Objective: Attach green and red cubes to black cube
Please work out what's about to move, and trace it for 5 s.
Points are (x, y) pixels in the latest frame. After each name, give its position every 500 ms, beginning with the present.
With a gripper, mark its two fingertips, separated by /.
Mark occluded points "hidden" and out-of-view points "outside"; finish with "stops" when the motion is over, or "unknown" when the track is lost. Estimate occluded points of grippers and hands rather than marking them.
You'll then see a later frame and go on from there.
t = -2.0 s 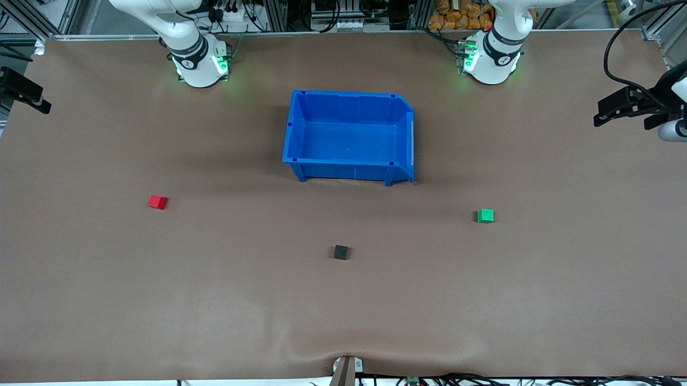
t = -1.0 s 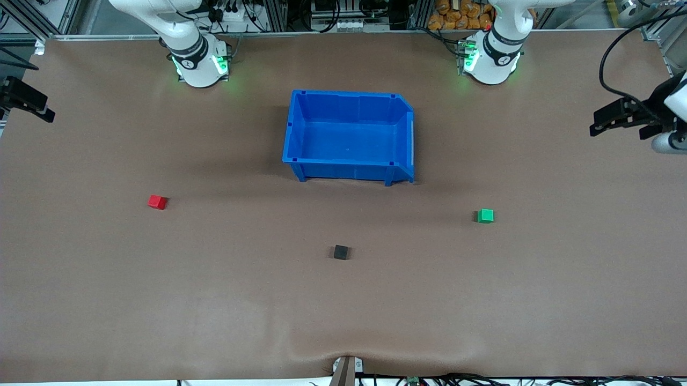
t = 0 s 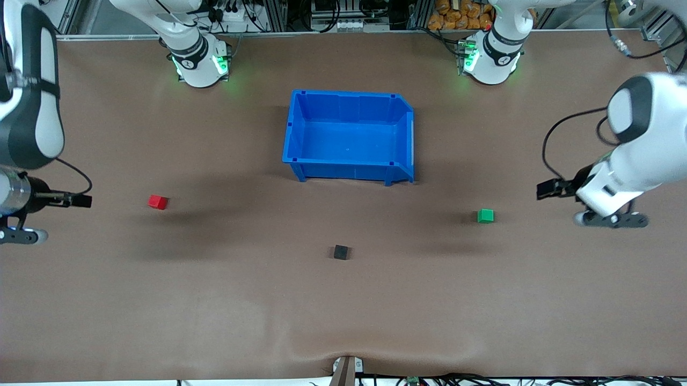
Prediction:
red cube: (158, 202) (158, 202) (158, 202) (158, 202) (161, 203) (178, 212) (206, 222) (256, 251) (294, 253) (311, 256) (329, 250)
green cube: (485, 216) (485, 216) (485, 216) hidden hidden hidden (485, 223) (486, 231) (471, 245) (450, 256) (428, 268)
robot's left gripper: (542, 199)/(578, 200) (507, 215)/(539, 217) (488, 222)/(517, 223) (472, 224)/(500, 224) (474, 223)/(495, 224) (479, 224)/(491, 223) (483, 232)/(494, 229) (486, 240)/(495, 232) (479, 256)/(482, 243) (450, 266)/(450, 253) (435, 275)/(433, 262)
robot's right gripper: (48, 198)/(88, 202) (79, 208)/(111, 214) (115, 215)/(143, 222) (130, 206)/(155, 213) (144, 201)/(164, 206) (150, 206)/(160, 210) (203, 218)/(210, 228) (255, 247)/(256, 259) (293, 248)/(292, 260) (310, 254)/(308, 266) (328, 246)/(326, 257)

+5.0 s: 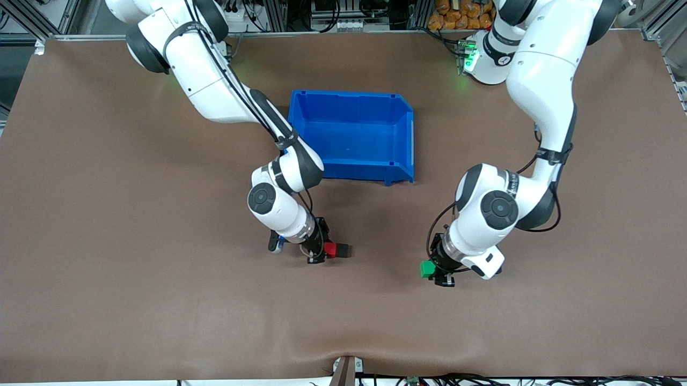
green cube: (427, 268) (408, 266) (385, 262) (366, 259) (364, 254) (362, 251) (360, 250) stops
robot's left gripper: (434, 276)/(432, 263) (414, 273)/(411, 260) (389, 267)/(387, 255) (371, 266)/(369, 255) (369, 260)/(368, 248) (367, 257)/(367, 246) (365, 257)/(365, 245) (360, 254)/(360, 243) (359, 259)/(361, 238) (383, 284)/(382, 255) (478, 313)/(471, 277)
robot's right gripper: (328, 245)/(326, 257) (325, 241)/(325, 263) (278, 243)/(279, 273) (198, 228)/(204, 263) (133, 188)/(157, 216) (52, 144)/(97, 152) (48, 123)/(91, 124) (9, 109)/(56, 112) outside/(41, 108) (1, 105)/(52, 104) outside/(48, 101)

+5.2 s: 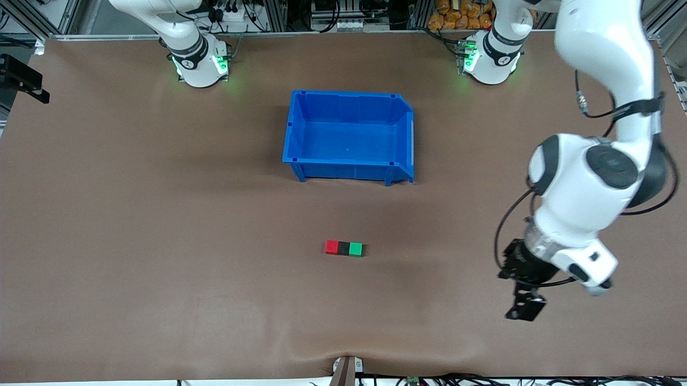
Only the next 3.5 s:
robot's left gripper: (510, 315)/(503, 277) (549, 262)/(553, 228) (582, 213)/(605, 189) (566, 166)/(606, 159) (571, 139)/(617, 141) (570, 135)/(617, 138) (567, 127)/(613, 131) (566, 126)/(612, 131)

